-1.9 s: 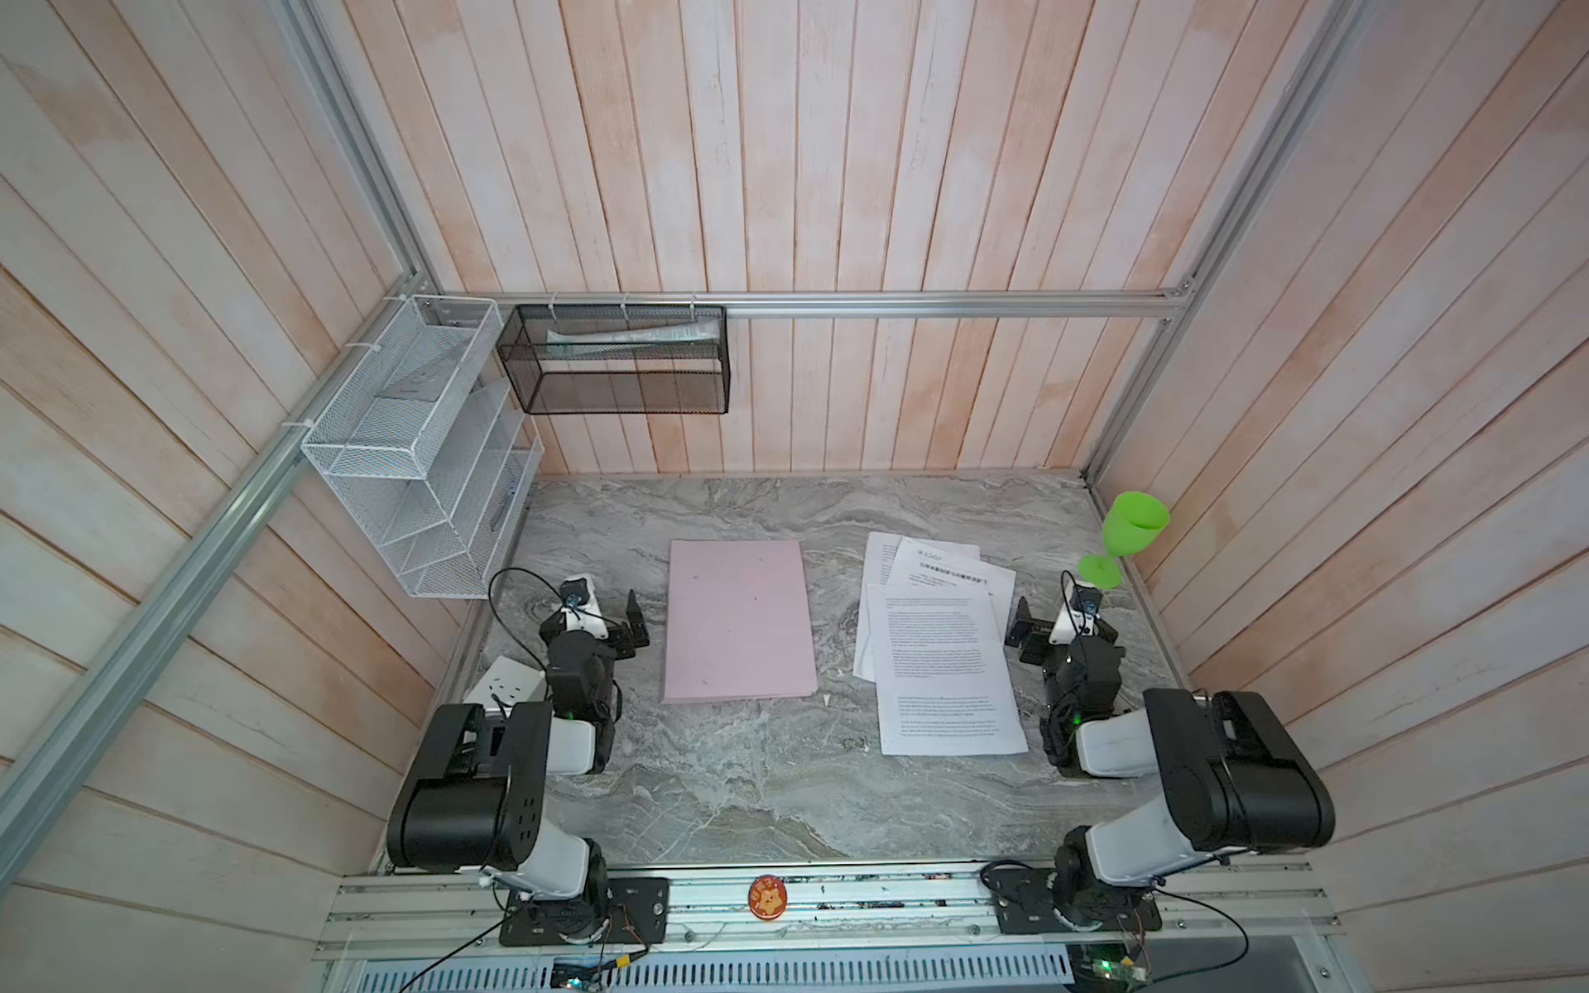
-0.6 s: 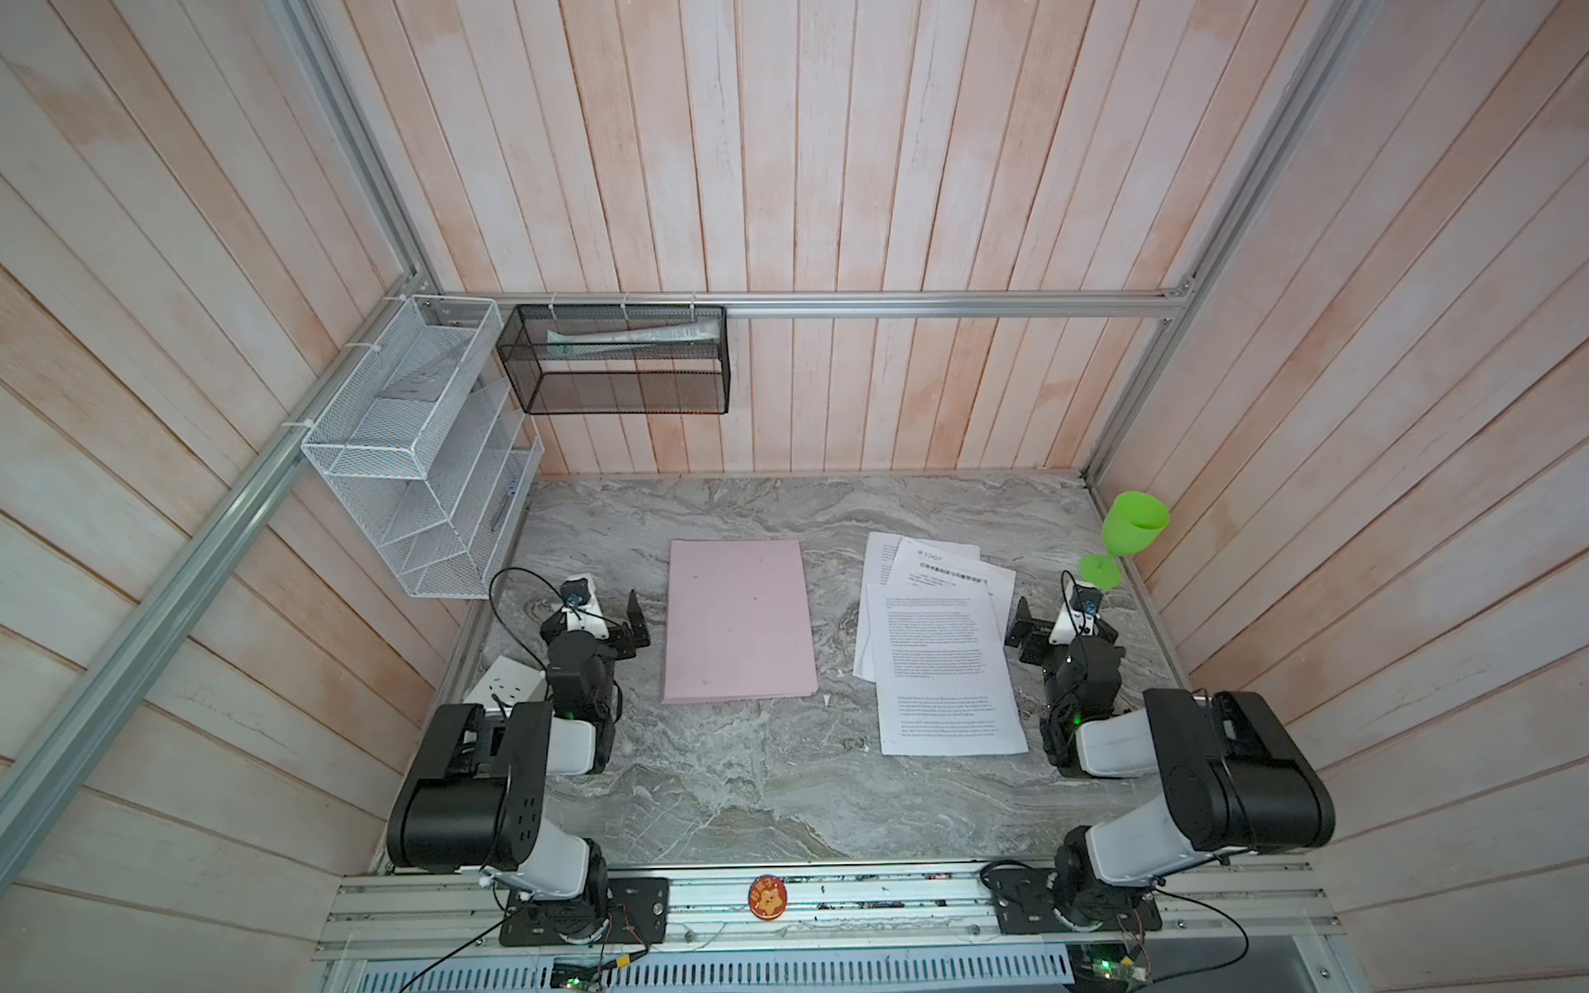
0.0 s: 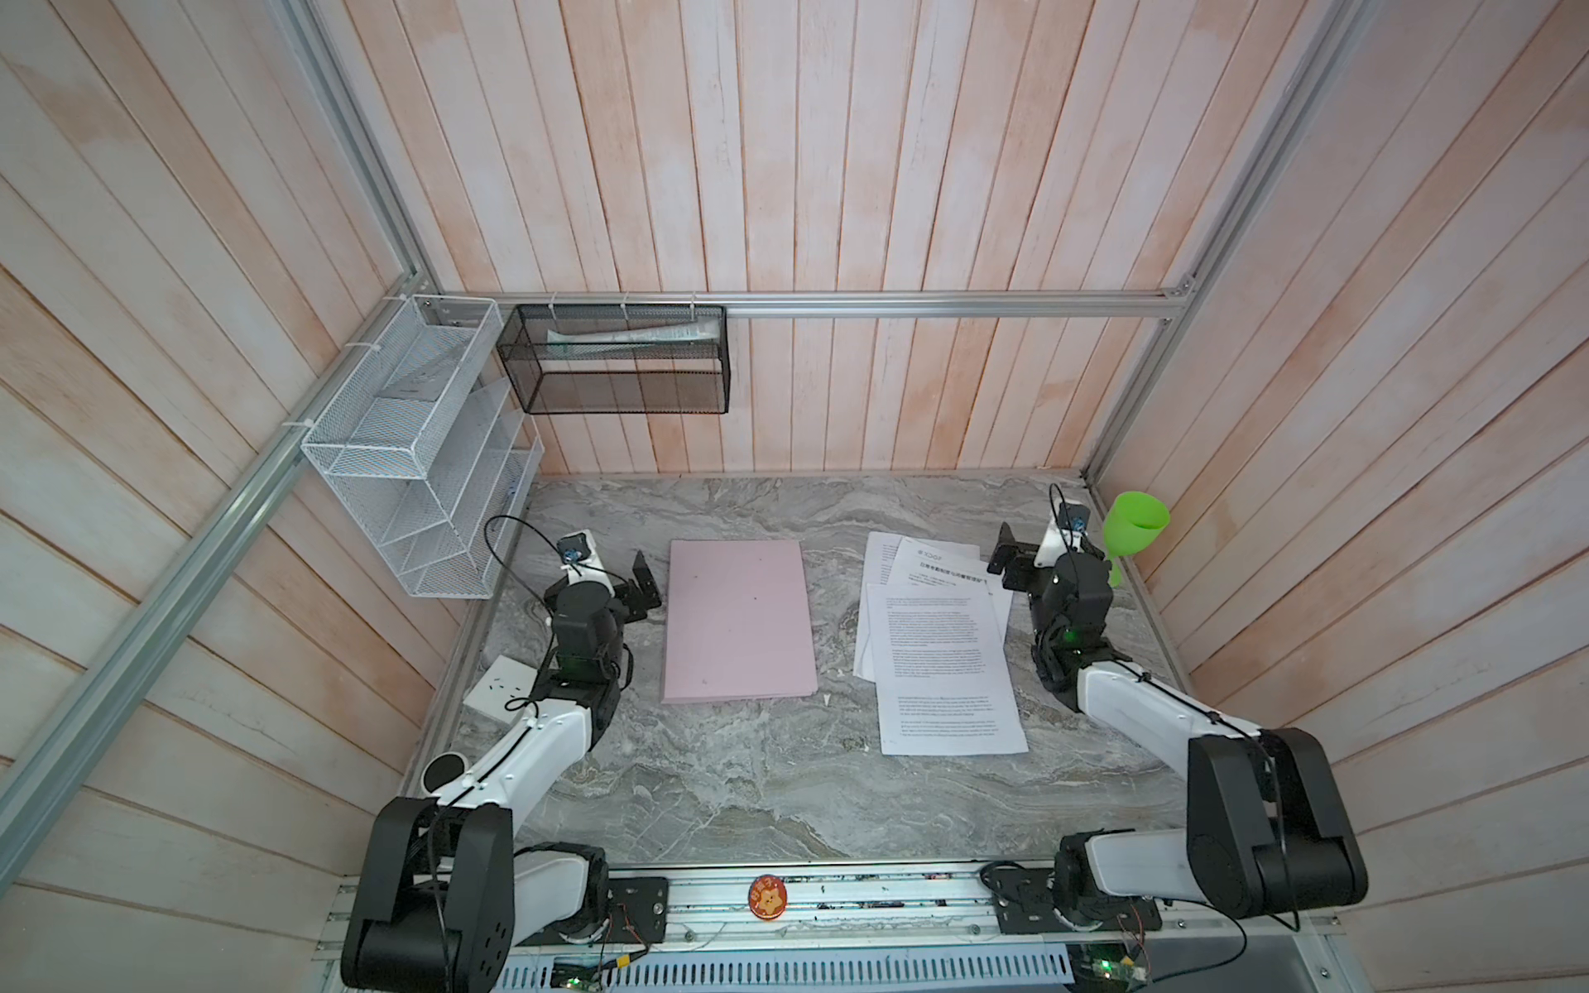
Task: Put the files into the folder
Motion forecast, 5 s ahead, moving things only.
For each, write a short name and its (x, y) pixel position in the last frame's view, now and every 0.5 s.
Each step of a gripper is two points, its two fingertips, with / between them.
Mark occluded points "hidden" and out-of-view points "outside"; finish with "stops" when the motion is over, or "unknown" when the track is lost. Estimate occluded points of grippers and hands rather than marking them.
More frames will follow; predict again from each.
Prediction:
robot's left gripper: (577, 572)/(639, 556) (644, 596)/(694, 578) (660, 613)/(706, 594) (665, 623)/(710, 604) (674, 629)/(716, 609) (680, 626)/(721, 608) (682, 628)/(723, 611) (689, 633)/(732, 619) (687, 631)/(732, 617) (663, 620)/(714, 606) (706, 620)/(769, 626)
robot's right gripper: (1006, 525)/(1069, 535) (879, 533)/(912, 539) (810, 588)/(838, 593) (796, 588)/(822, 594) (790, 597)/(813, 605) (790, 597)/(812, 605) (794, 601)/(812, 607) (791, 606)/(795, 608) stops

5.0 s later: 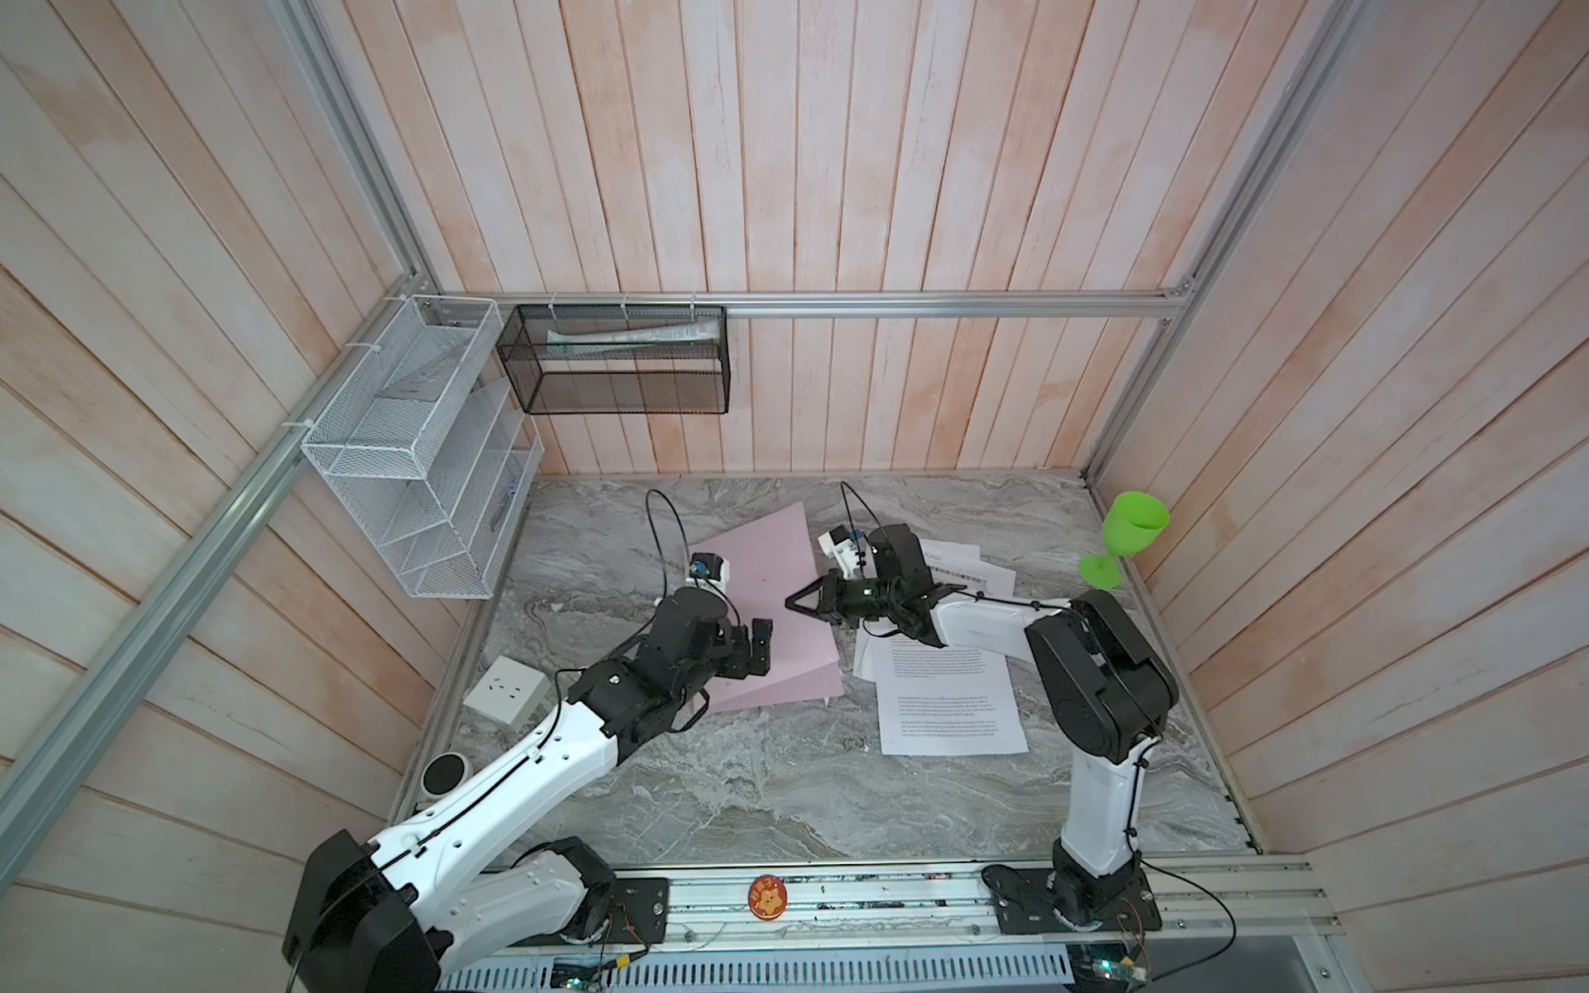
pink folder: (760, 611) (757, 611) (755, 613) (772, 609) (789, 610) (803, 613) (799, 620) (794, 627) (783, 634) (765, 633) (752, 631)
robot's left gripper: (706, 620)/(769, 626) (739, 647)/(803, 670) (752, 653)/(811, 678) (771, 667)/(778, 670) (767, 663)/(767, 663) (776, 658)/(777, 658) (758, 661)/(759, 662) (743, 667)/(743, 667) (699, 690)/(746, 682) (656, 653)/(719, 640) (704, 603)/(770, 599)
robot's right gripper: (786, 603)/(786, 603) (779, 596)/(779, 596) (771, 597)/(771, 597) (777, 597)/(777, 597) (774, 585)/(785, 595) (809, 545)/(826, 562) (821, 544)/(836, 561) (810, 543)/(824, 559) (735, 578)/(753, 586) (698, 567)/(719, 573) (669, 570)/(692, 573)

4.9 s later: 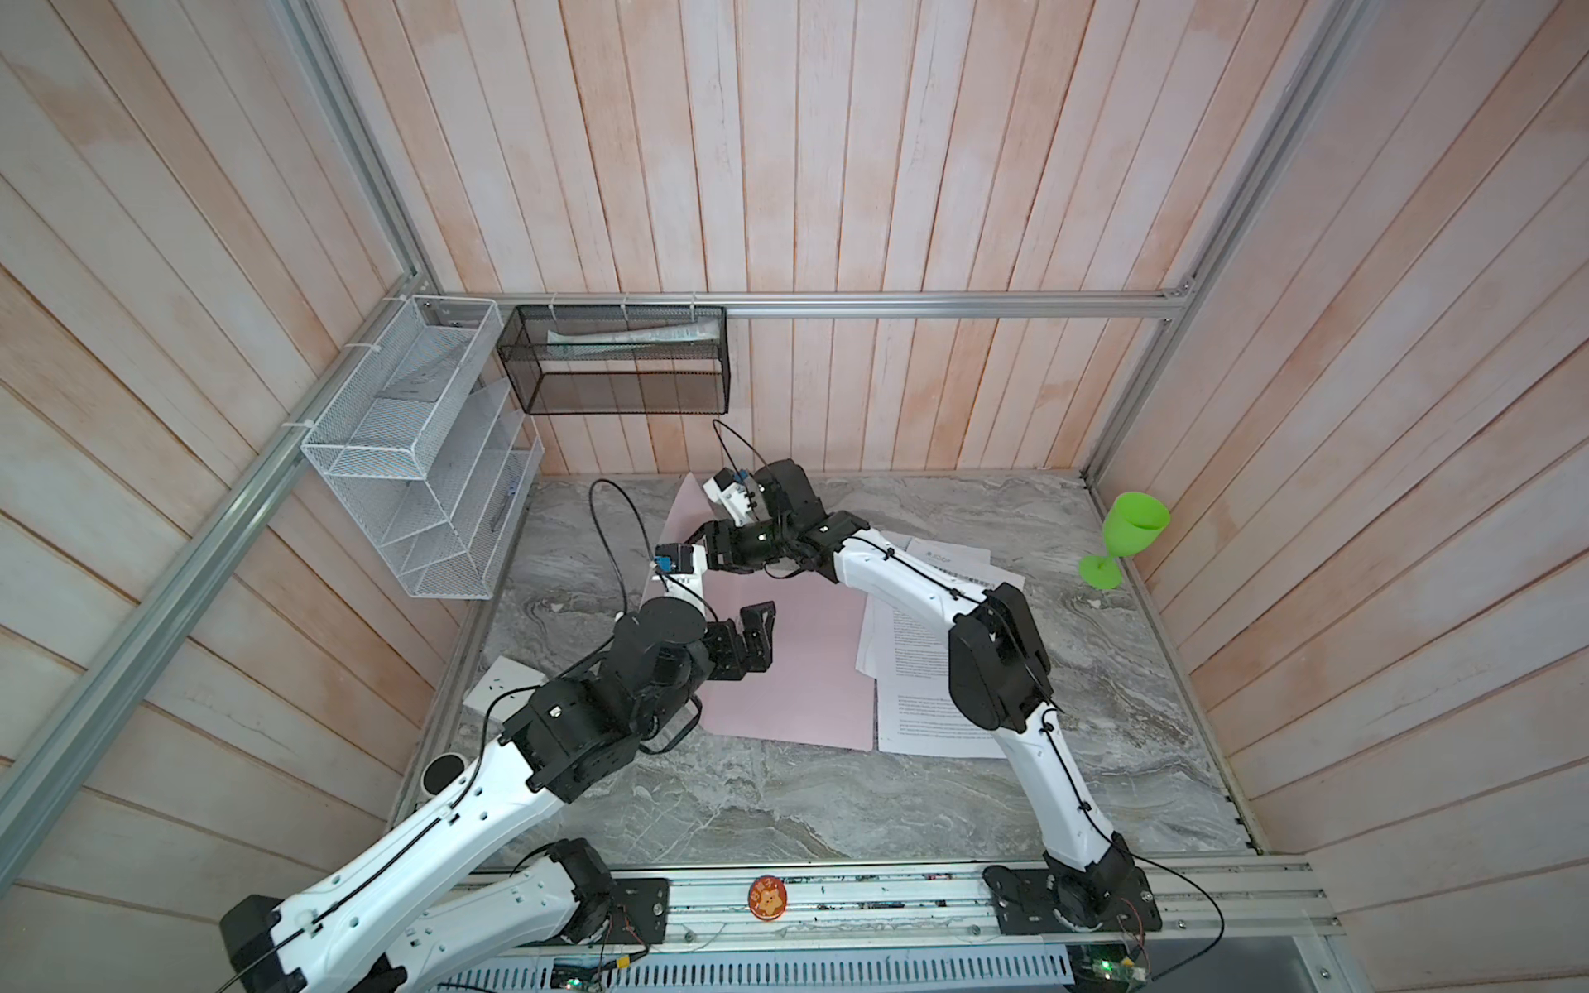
pink folder: (755, 631) (742, 631) (734, 631) (724, 638) stops
robot's left gripper: (703, 609)/(771, 607) (675, 611)/(734, 598) (647, 629)/(703, 608) (644, 654)/(698, 630) (641, 689)/(691, 660) (641, 697)/(690, 667) (642, 687)/(691, 658) (669, 644)/(720, 621) (692, 646)/(743, 628) (727, 636)/(754, 629) (725, 639)/(743, 634)
robot's right gripper: (672, 558)/(694, 561) (683, 616)/(706, 619) (718, 635)/(743, 636) (748, 634)/(772, 637) (757, 630)/(782, 632) (771, 636)/(795, 638) (775, 635)/(800, 636) (819, 601)/(845, 605) (866, 632)/(893, 639) (878, 651)/(904, 661) (879, 653)/(905, 663)

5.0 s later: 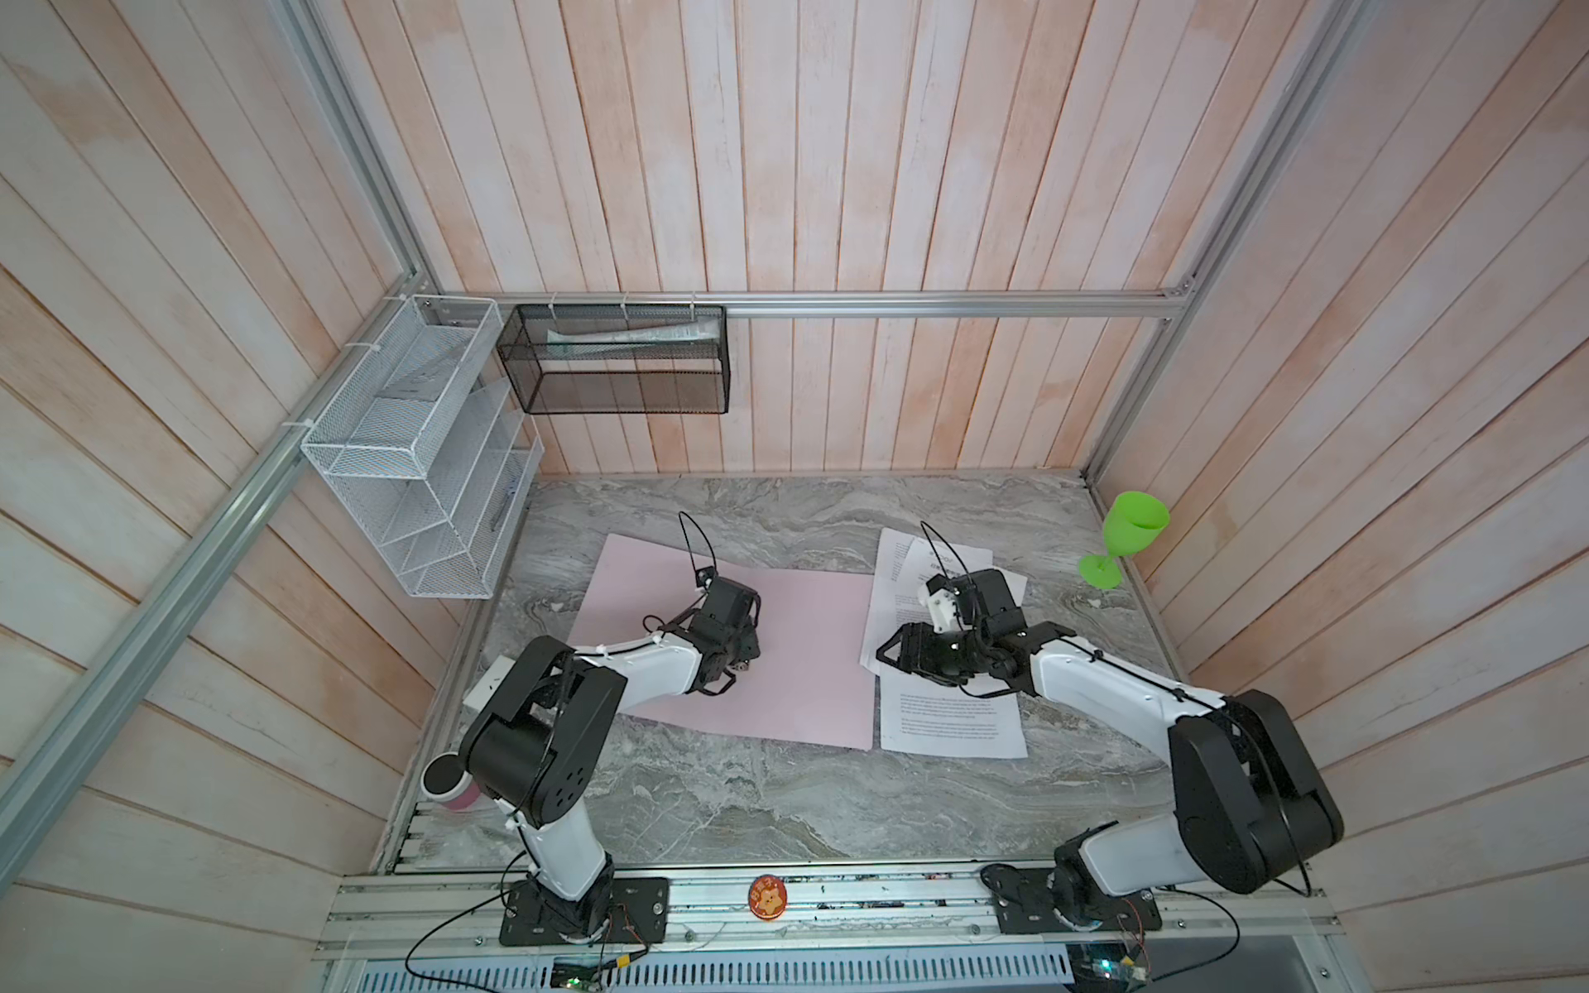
printed white sheet: (948, 675) (948, 675) (948, 675) (948, 675) (948, 675) (948, 675) (943, 674) (936, 673) (936, 673) (936, 671) (919, 649)
robot's left gripper: (725, 639)/(743, 634) (731, 640)/(741, 638) (737, 642)/(746, 639) (749, 644)/(760, 641) (775, 595)/(816, 587) (859, 626)/(893, 626) (884, 638)/(915, 639) (883, 651)/(912, 650) (882, 651)/(909, 650) (880, 651)/(905, 650) (857, 613)/(898, 608)
robot's right gripper: (879, 653)/(905, 663) (887, 653)/(912, 663) (894, 645)/(919, 655) (929, 627)/(957, 639) (1017, 625)/(1051, 644) (1005, 666)/(1029, 686) (991, 668)/(1006, 684) (983, 666)/(994, 680) (980, 671)/(987, 681) (973, 673)/(974, 673) (956, 650)/(956, 650)

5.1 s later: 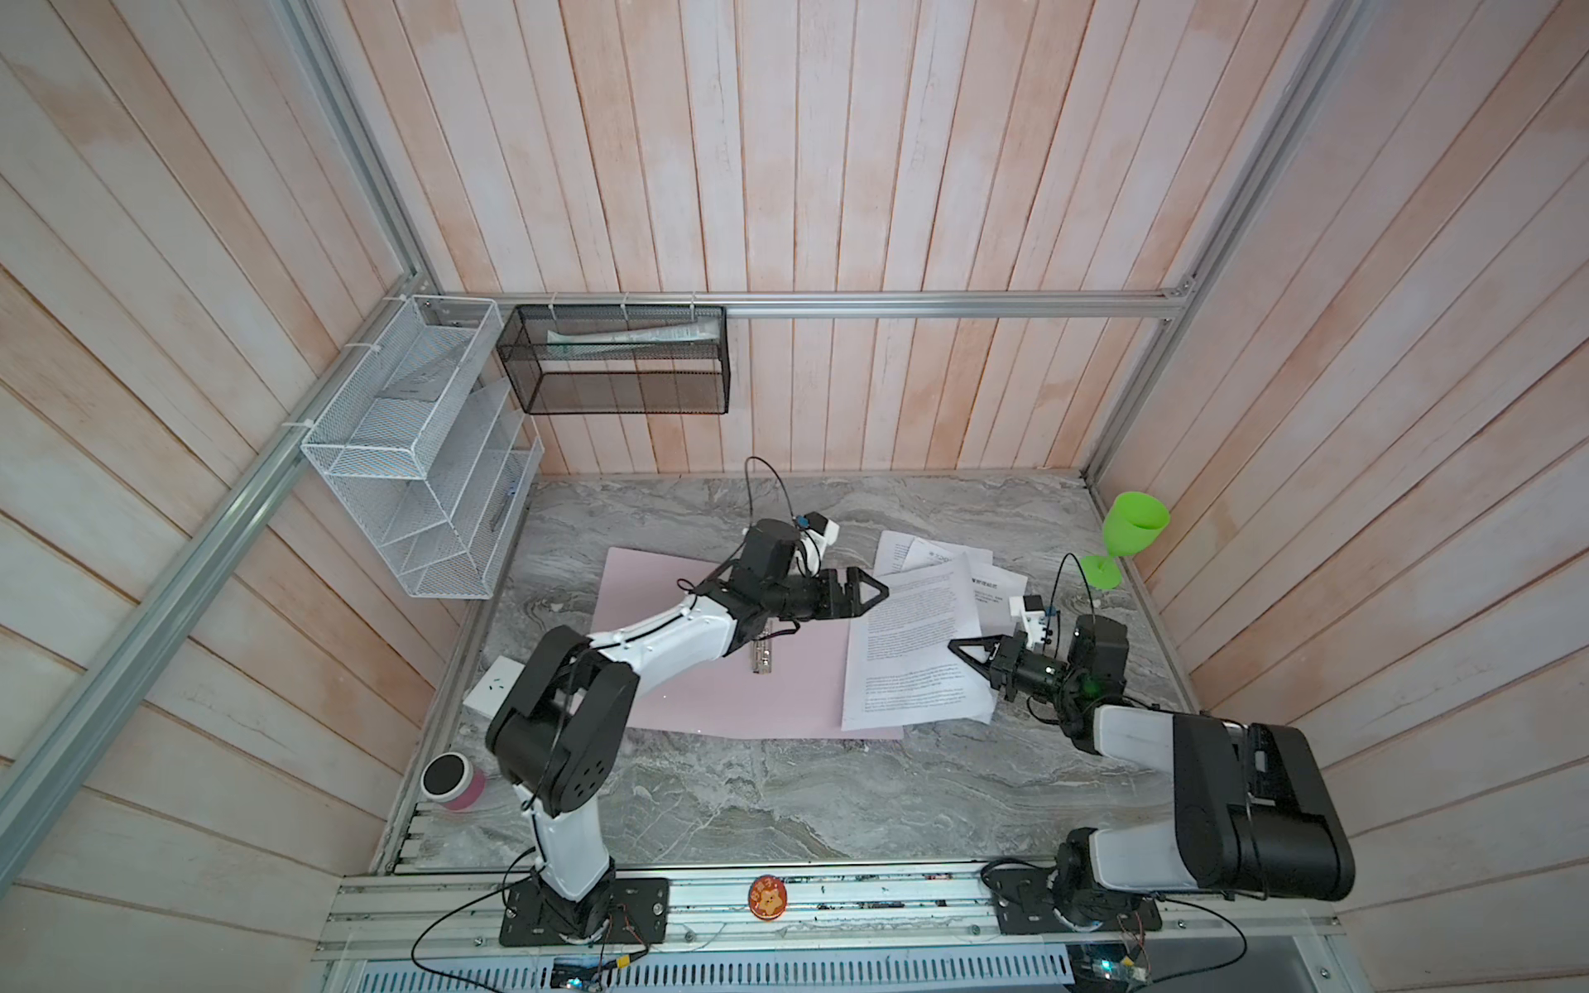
pink folder: (737, 648) (737, 648) (737, 648) (737, 648) (741, 648) (759, 648) (771, 647) stops
printed white sheet: (916, 645) (861, 587) (810, 573) (788, 577) (786, 577) (782, 579) (761, 590) (738, 603) (725, 610) stops
robot's left gripper: (845, 597)/(885, 592) (680, 587)/(723, 564) (613, 632)/(657, 599) (587, 648)/(636, 614) (581, 655)/(630, 621) (610, 657)/(652, 623) (619, 668)/(658, 633) stops
robot's right gripper: (951, 644)/(951, 644) (906, 576)/(906, 576) (841, 567)/(841, 567) (819, 569)/(819, 569) (817, 573)/(817, 573) (809, 572)/(809, 572) (791, 590)/(791, 590) (769, 604)/(769, 604) (758, 609)/(758, 609) (747, 619)/(747, 619) (741, 624)/(741, 624)

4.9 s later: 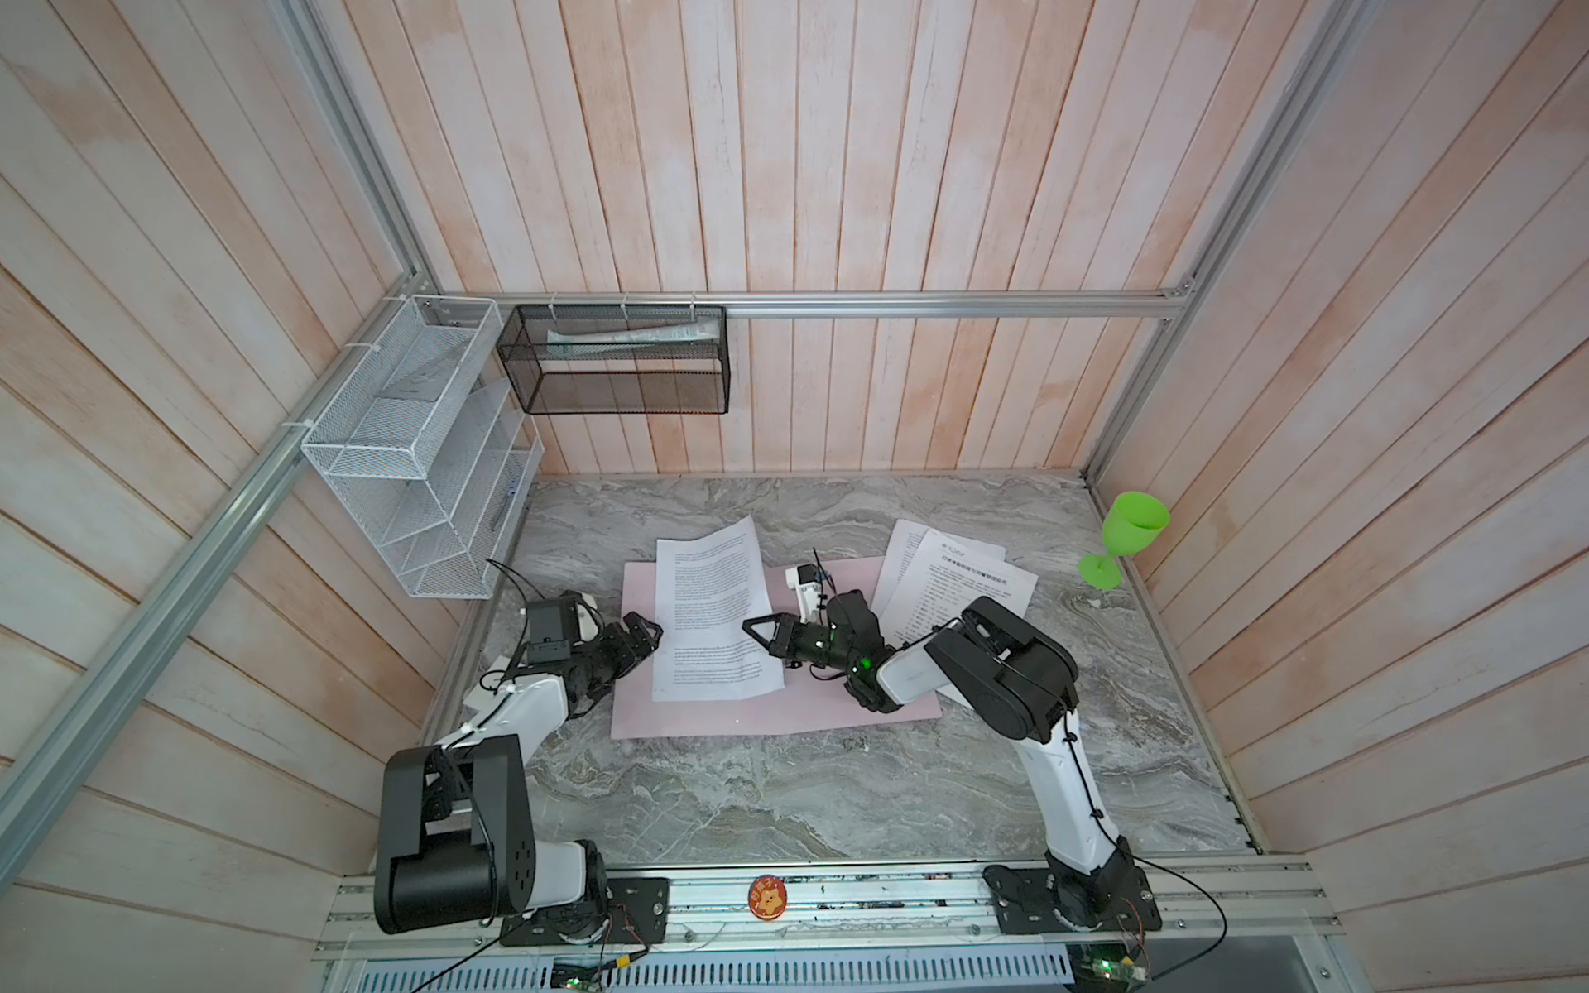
robot's right gripper: (743, 625)/(743, 625) (743, 628)/(743, 628) (740, 631)/(740, 631) (743, 635)/(743, 635) (735, 637)/(735, 637) (735, 640)/(735, 640) (735, 641)/(735, 641) (729, 643)/(729, 643) (728, 651)/(729, 652) (740, 652)/(758, 654) (769, 595)/(784, 597)

